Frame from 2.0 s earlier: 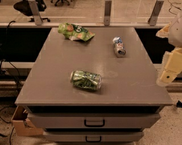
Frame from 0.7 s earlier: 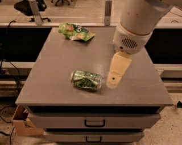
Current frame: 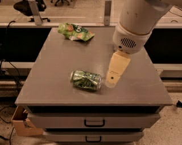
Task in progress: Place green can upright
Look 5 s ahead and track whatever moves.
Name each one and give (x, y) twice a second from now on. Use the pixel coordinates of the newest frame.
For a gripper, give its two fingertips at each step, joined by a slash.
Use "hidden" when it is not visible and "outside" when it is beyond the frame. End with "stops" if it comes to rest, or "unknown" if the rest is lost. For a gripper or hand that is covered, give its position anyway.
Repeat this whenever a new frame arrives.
green can: (86, 81) (86, 81) (86, 81) (86, 81) (86, 81) (86, 80) (86, 79) (88, 72) (91, 64) (91, 58) (87, 55)
robot gripper: (110, 86)/(116, 43) (97, 87)/(102, 48) (84, 88)/(88, 51) (79, 90)/(83, 55) (76, 93)/(80, 59) (79, 90)/(81, 66) (80, 86)/(82, 72) (83, 79)/(85, 64) (85, 71)/(88, 56) (85, 64)/(88, 50) (81, 60)/(85, 46)

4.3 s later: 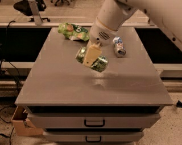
green can: (92, 59) (89, 56) (85, 53) (82, 51) (84, 52) (87, 54) (88, 56) (88, 60) (89, 62) stops
robot gripper: (86, 66)/(90, 51) (82, 61)/(86, 47) (78, 57)/(83, 44) (75, 54)/(80, 41) (77, 54)/(82, 41) (80, 56)/(85, 43) (81, 59)/(86, 47) (81, 63)/(86, 50) (82, 64)/(87, 52) (81, 64)/(86, 52) (80, 68)/(87, 51)

